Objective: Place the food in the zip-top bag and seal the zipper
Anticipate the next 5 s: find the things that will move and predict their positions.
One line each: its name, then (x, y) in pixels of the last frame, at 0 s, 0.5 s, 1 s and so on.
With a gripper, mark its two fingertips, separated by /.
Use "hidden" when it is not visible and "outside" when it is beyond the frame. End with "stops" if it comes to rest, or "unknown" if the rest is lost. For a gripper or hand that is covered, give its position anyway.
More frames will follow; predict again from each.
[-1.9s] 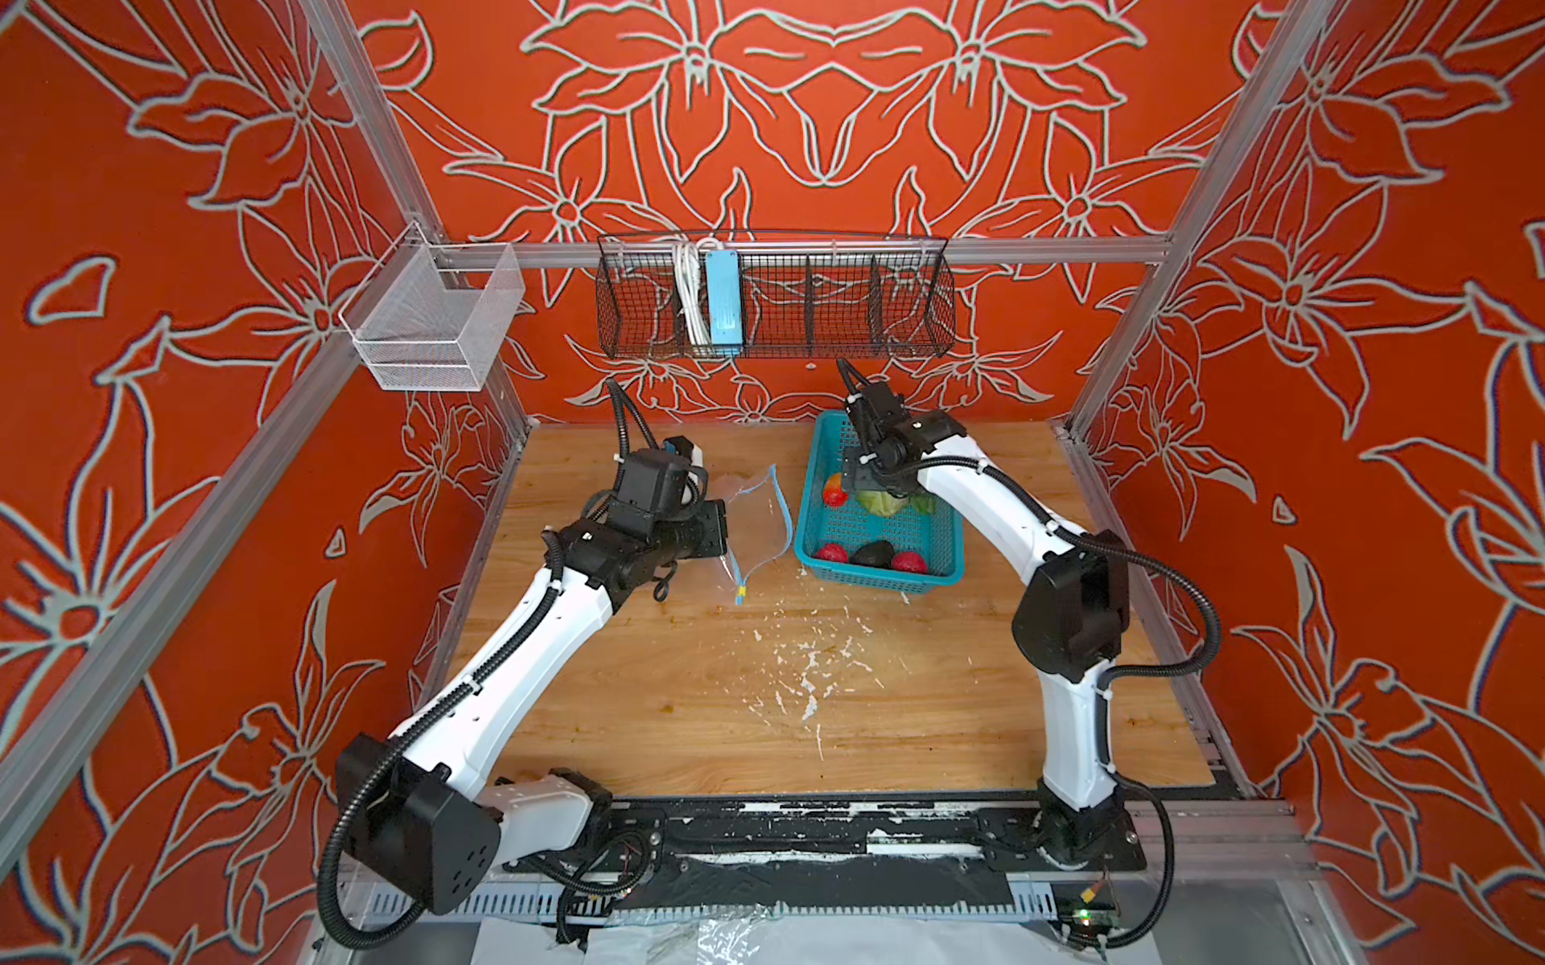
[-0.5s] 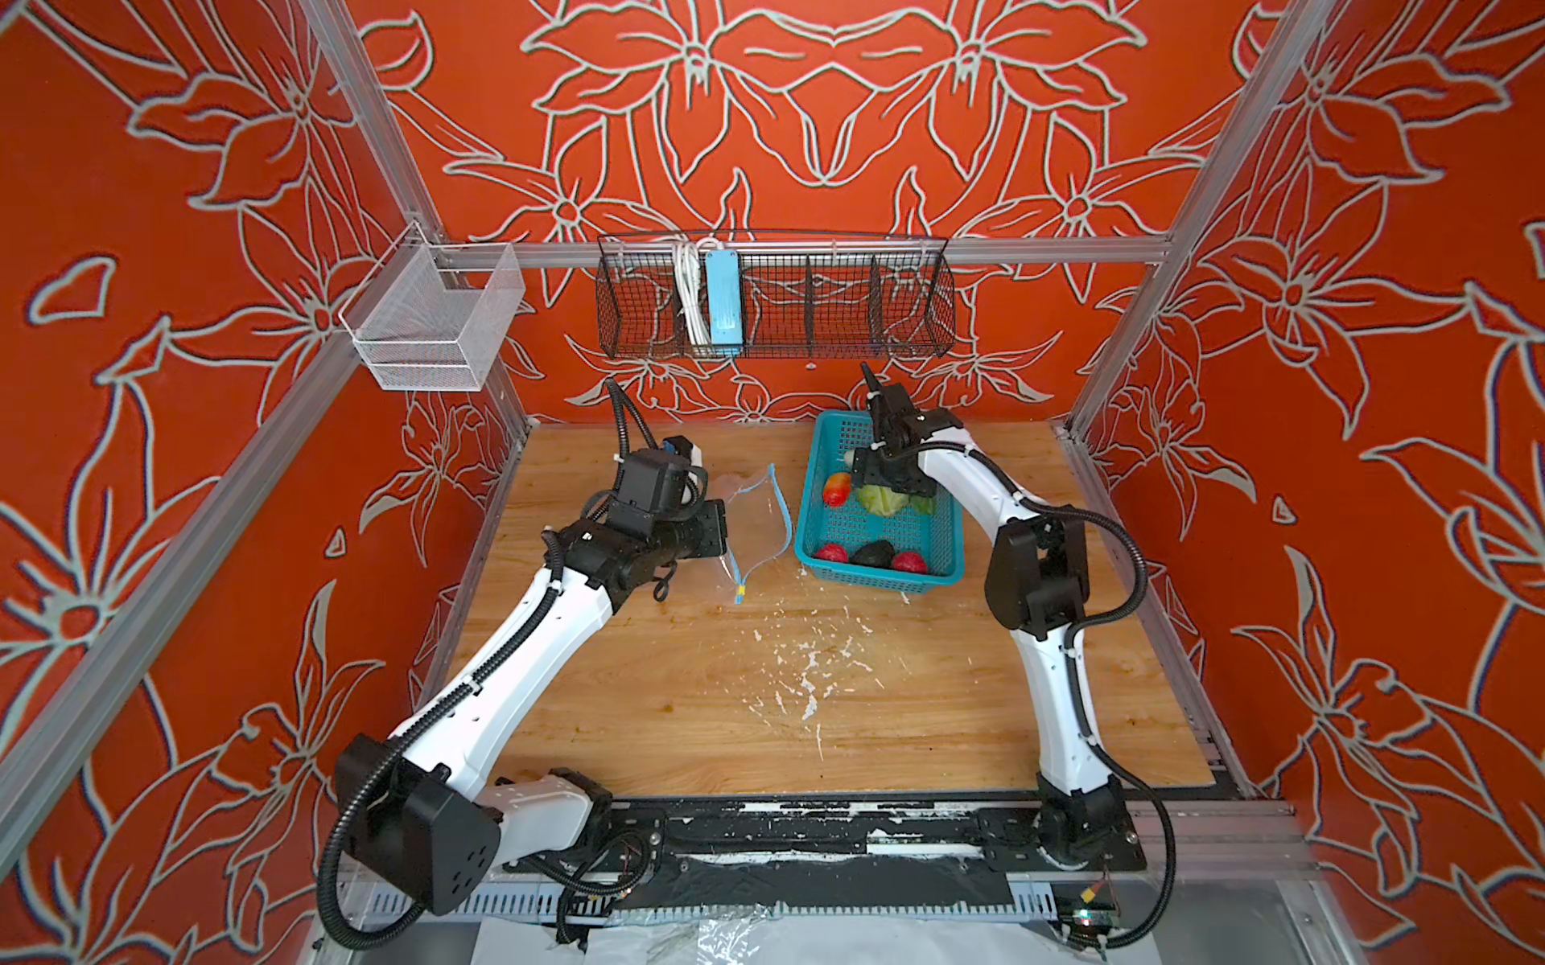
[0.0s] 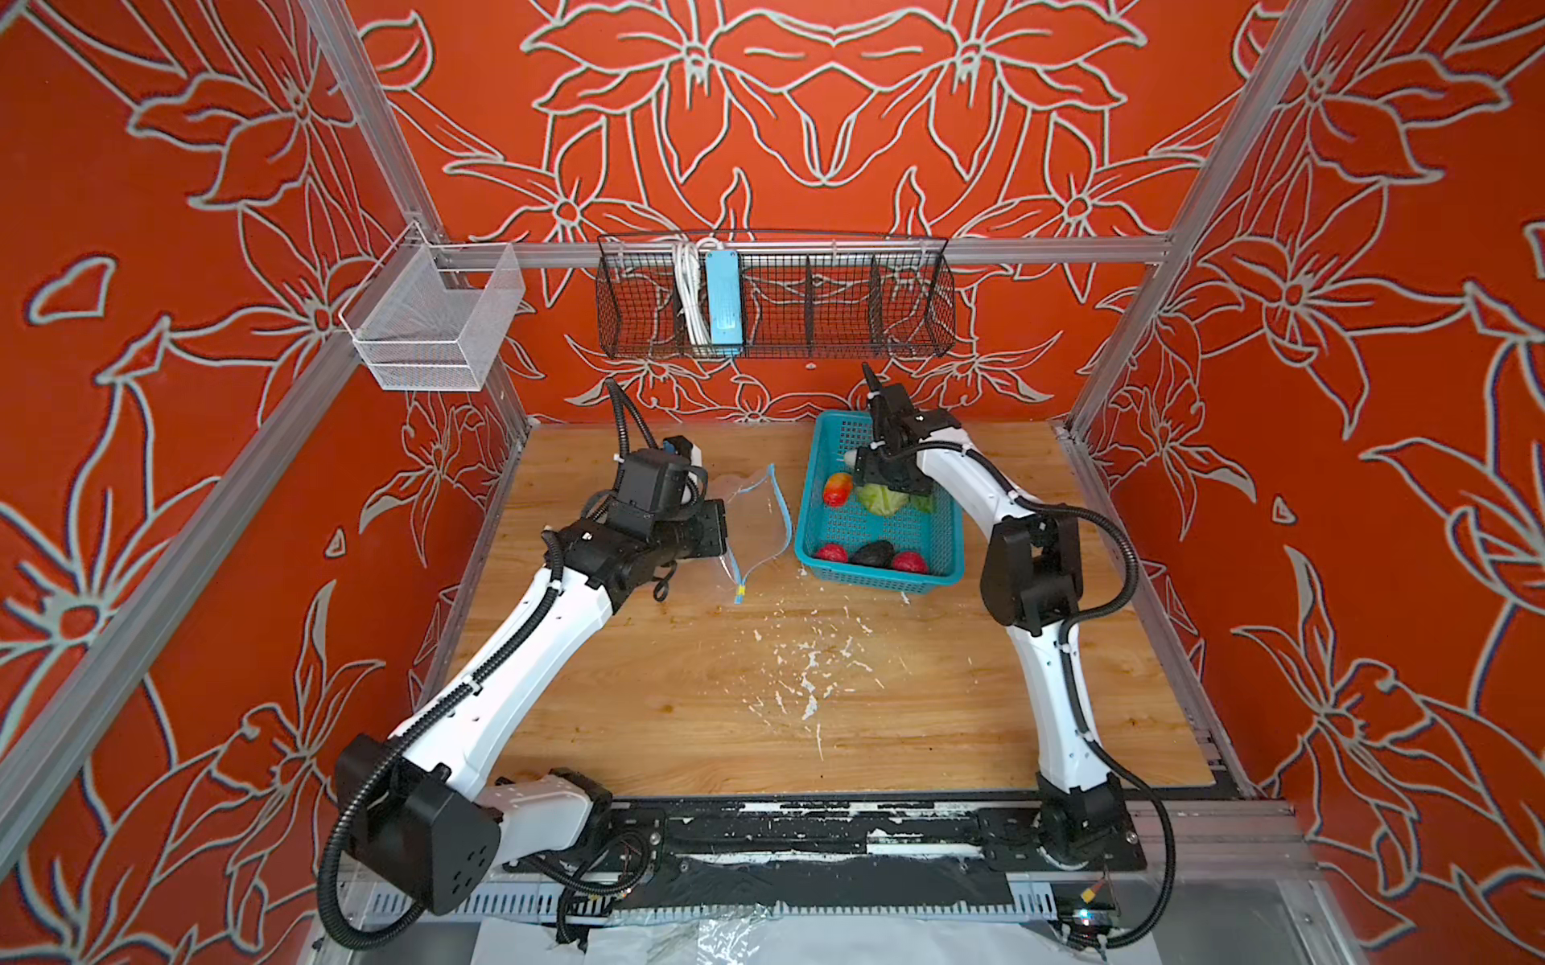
green cabbage: (881, 495) (881, 495) (884, 487) (888, 499) (882, 496) (876, 492) (842, 501) (808, 506) (782, 512) (762, 520) (751, 524)
right gripper: (862, 480)/(903, 499) (864, 480)/(905, 499) (869, 468)/(903, 492) (876, 482)/(910, 507) (875, 479)/(901, 507) (874, 475)/(891, 507) (839, 487)/(858, 519) (805, 494)/(823, 525) (781, 499)/(795, 530) (762, 506)/(773, 537) (748, 507)/(758, 538)

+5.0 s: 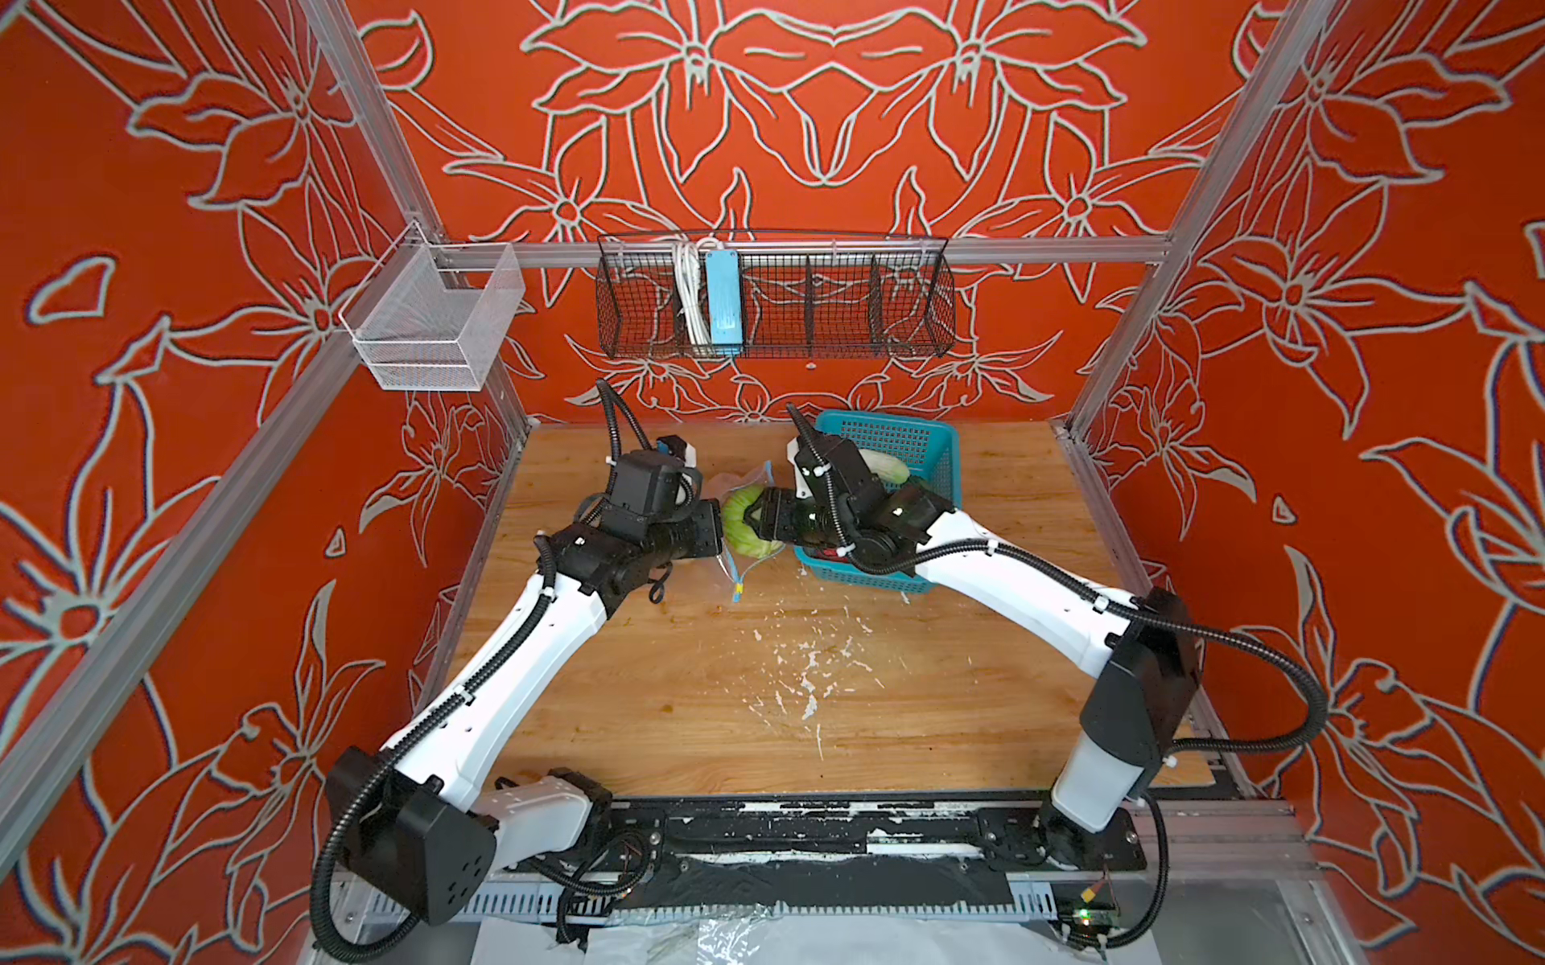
green cabbage: (751, 524) (746, 526) (739, 528) (716, 552) (703, 567) stops
right gripper: (748, 507)/(758, 538) (741, 509)/(751, 540) (731, 507)/(739, 538) (725, 502)/(730, 533) (725, 495)/(727, 528) (750, 482)/(750, 516) (781, 465)/(779, 500) (794, 464)/(792, 501) (805, 467)/(806, 505) (813, 465)/(816, 500) (819, 471)/(830, 502)

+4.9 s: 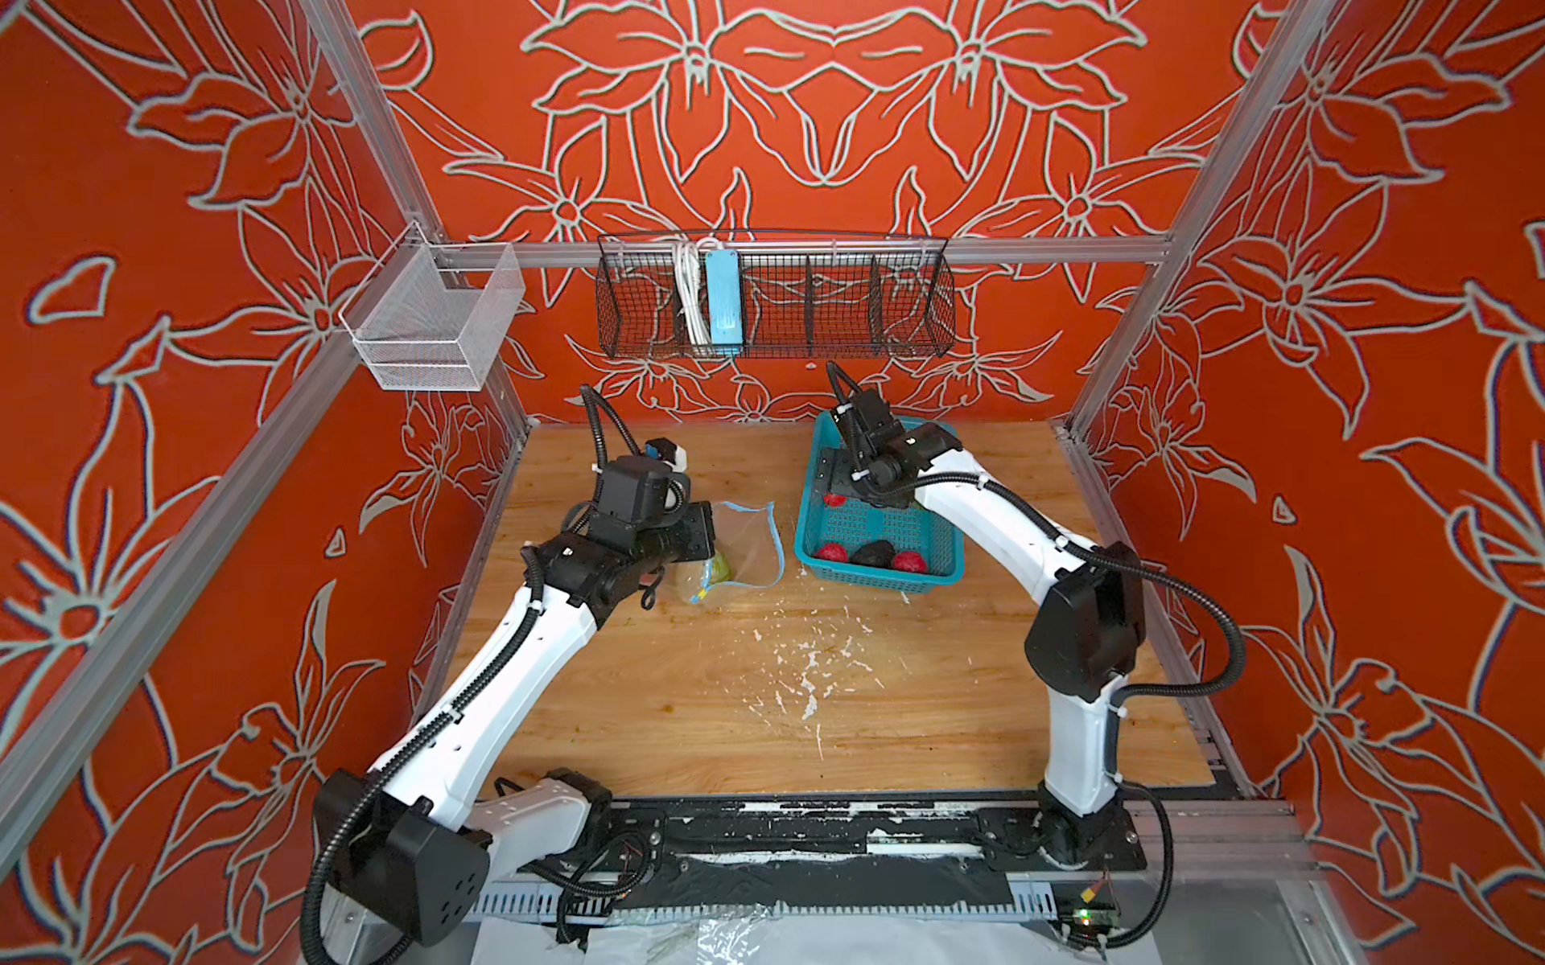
right gripper: (818, 470)/(828, 502) (820, 474)/(839, 503) (821, 476)/(849, 502) (824, 475)/(852, 502) (826, 477)/(851, 503) (828, 478)/(850, 504) (832, 478)/(854, 504) (838, 479)/(860, 506) (839, 479)/(860, 506) (824, 477)/(845, 503) (807, 476)/(826, 502)

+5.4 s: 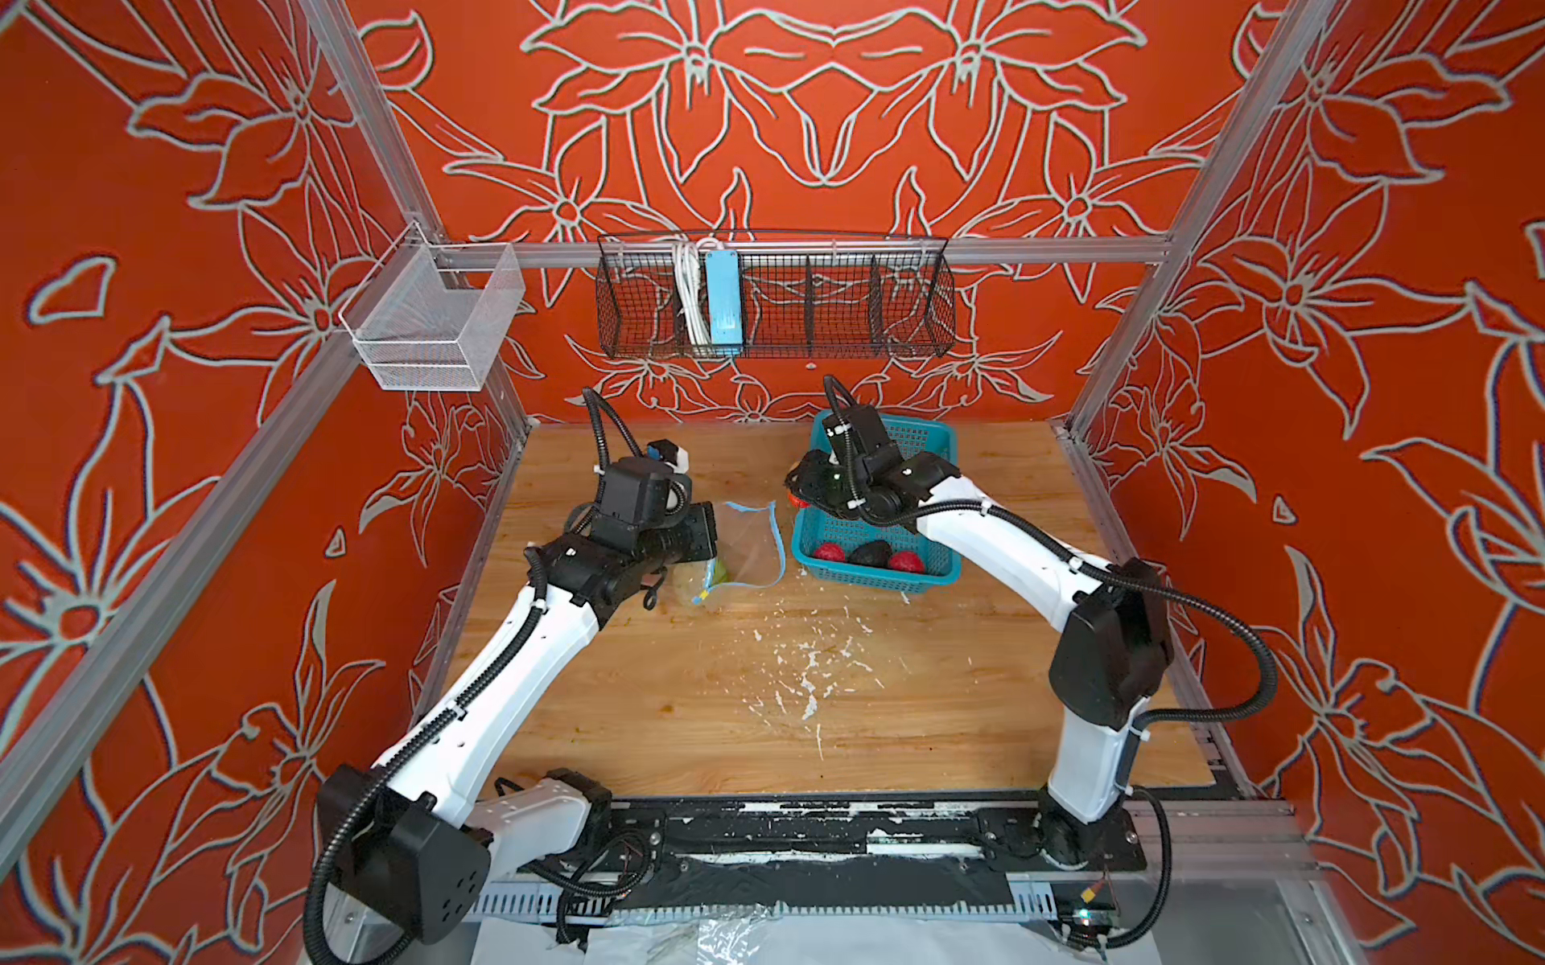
clear zip-top bag: (719, 552) (719, 552) (719, 552) (719, 552) (713, 556) (706, 555) (704, 550) (723, 539) (722, 536) (724, 531) (696, 514)
green cabbage: (700, 572) (700, 572) (700, 572) (700, 572) (700, 575) (701, 579) (708, 580) (732, 573) (726, 570) (724, 565) (695, 549)
red-orange mango: (802, 487) (782, 490) (759, 513) (739, 536) (728, 541) (726, 536) (735, 518) (765, 491) (763, 525) (757, 538) (727, 523)
pinkish-red round fruit: (647, 577) (647, 577) (647, 577) (647, 577) (645, 578) (648, 587) (657, 598) (682, 595) (676, 595) (676, 593) (647, 580)
left gripper: (715, 519)/(715, 528) (715, 519)/(715, 528) (714, 519)/(714, 528) (712, 519)/(712, 528) (709, 519)/(709, 528) (705, 509)/(706, 519) (703, 493)/(705, 503) (706, 477)/(708, 487) (706, 469)/(708, 479) (702, 464)/(704, 474) (687, 452)/(690, 462)
right gripper: (789, 478)/(809, 502) (772, 480)/(787, 509) (751, 501)/(763, 533) (729, 524)/(739, 557) (719, 524)/(725, 559) (716, 518)/(720, 555) (725, 504)/(729, 540) (760, 478)/(763, 515) (773, 499)/(777, 531) (791, 503)/(797, 532) (829, 494)/(836, 523)

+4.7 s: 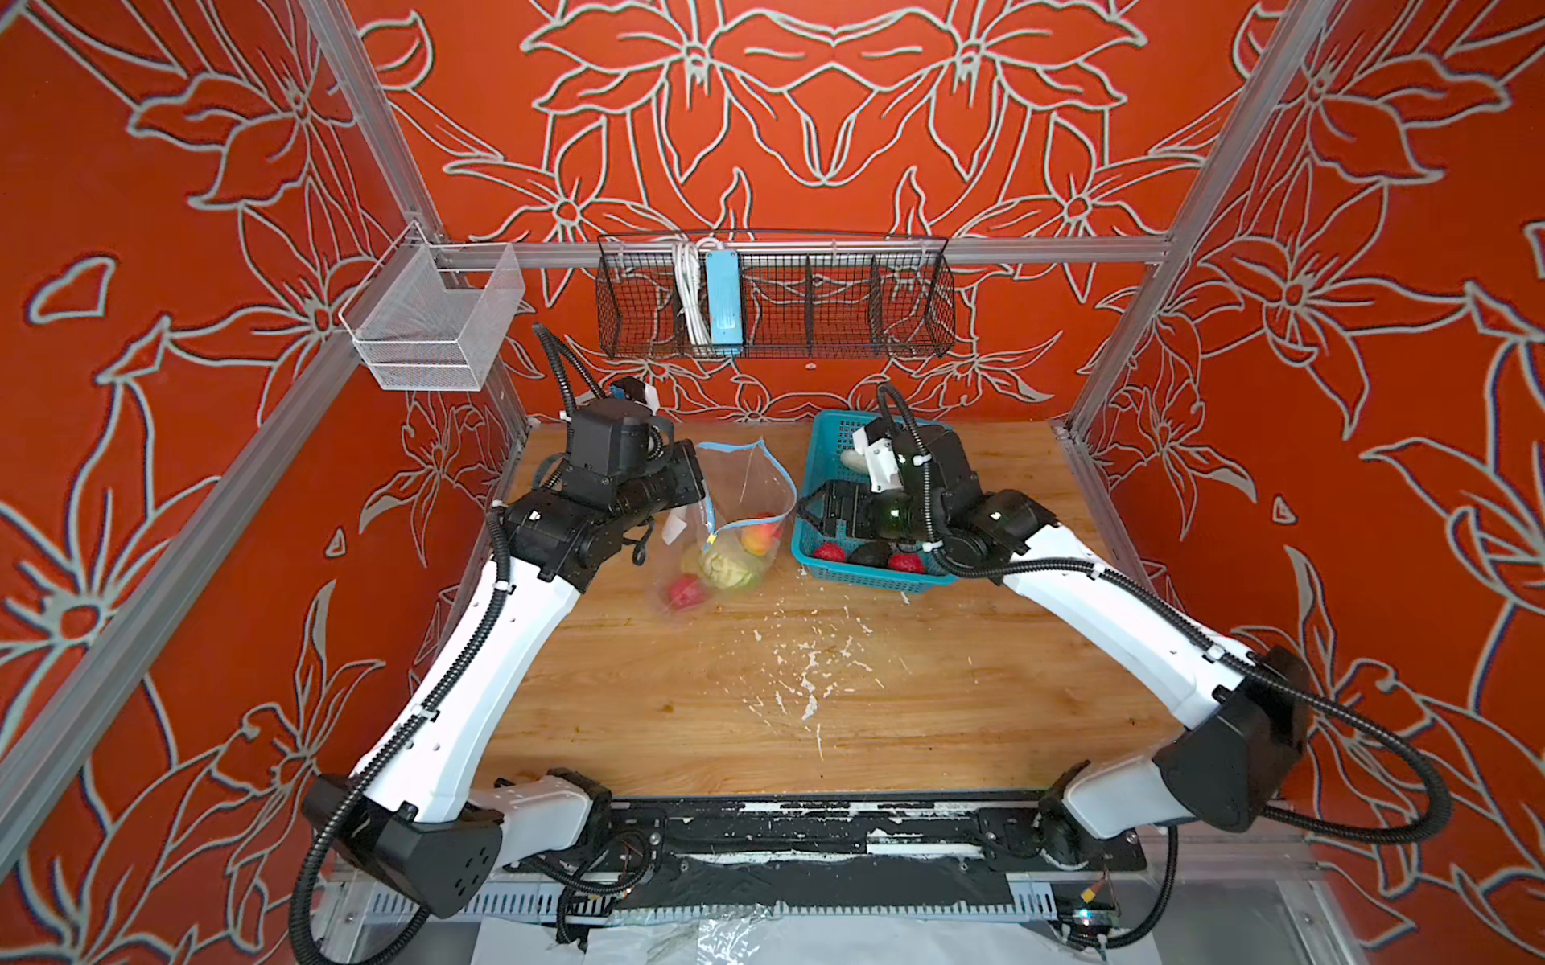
clear zip-top bag: (727, 528) (690, 514) (708, 537) (710, 543) stops
green cabbage: (729, 562) (687, 550) (702, 571) (696, 579) stops
red-orange mango: (758, 536) (721, 525) (736, 554) (736, 562) stops
red tomato: (828, 555) (828, 555) (828, 555) (828, 555) (828, 555) (828, 555) (828, 553) (832, 543) (837, 531) (842, 519) (833, 497)
pinkish-red round fruit: (683, 591) (639, 580) (656, 594) stops
left gripper: (700, 463)/(703, 473) (687, 455)/(688, 465) (700, 482)/(701, 492) (702, 492)/(704, 502) (704, 502)/(707, 512) stops
right gripper: (802, 499)/(809, 528) (839, 495)/(846, 524) (842, 507)/(849, 539) (828, 520)/(847, 545) (814, 533)/(845, 551) (813, 541)/(845, 556) (819, 543)/(845, 557) (824, 533)/(848, 549) (828, 520)/(851, 538) (832, 507)/(854, 528) (826, 485)/(843, 511)

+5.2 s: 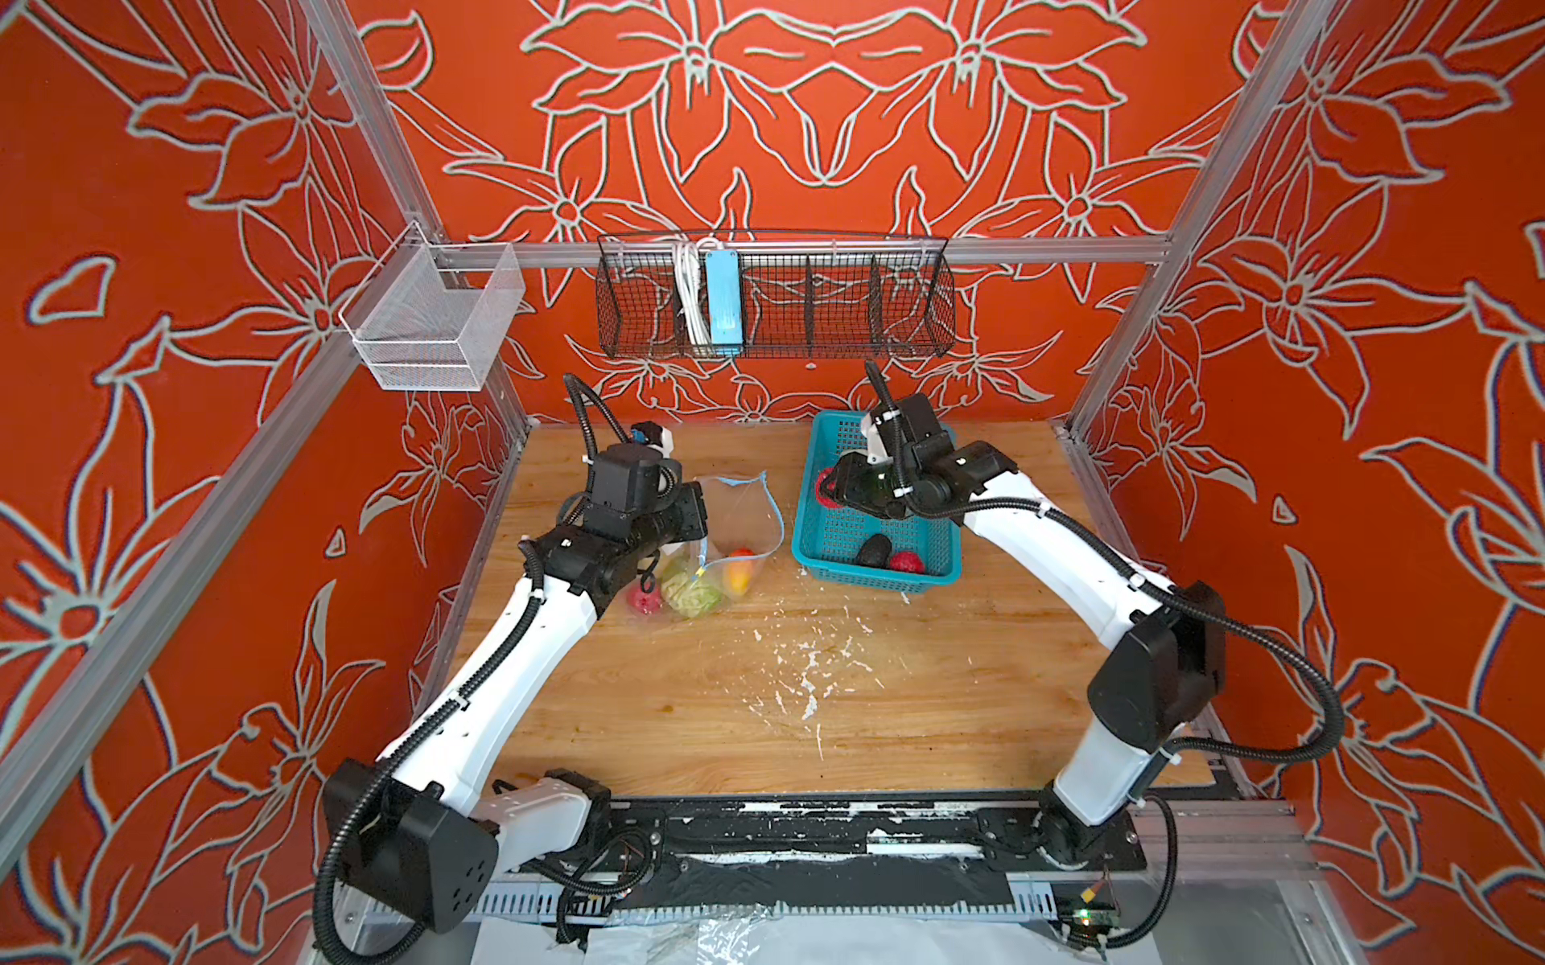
red tomato: (828, 487) (806, 492) (782, 497) (758, 501) (742, 507) (732, 506) (733, 506) (748, 511) (749, 513) (750, 520) (766, 522)
right gripper: (823, 475)/(838, 504) (804, 478)/(814, 509) (777, 482)/(787, 514) (755, 487)/(763, 518) (740, 493)/(747, 524) (730, 492)/(736, 525) (730, 490)/(735, 525) (746, 492)/(748, 528) (747, 492)/(749, 528) (746, 501)/(750, 537) (766, 506)/(772, 539)

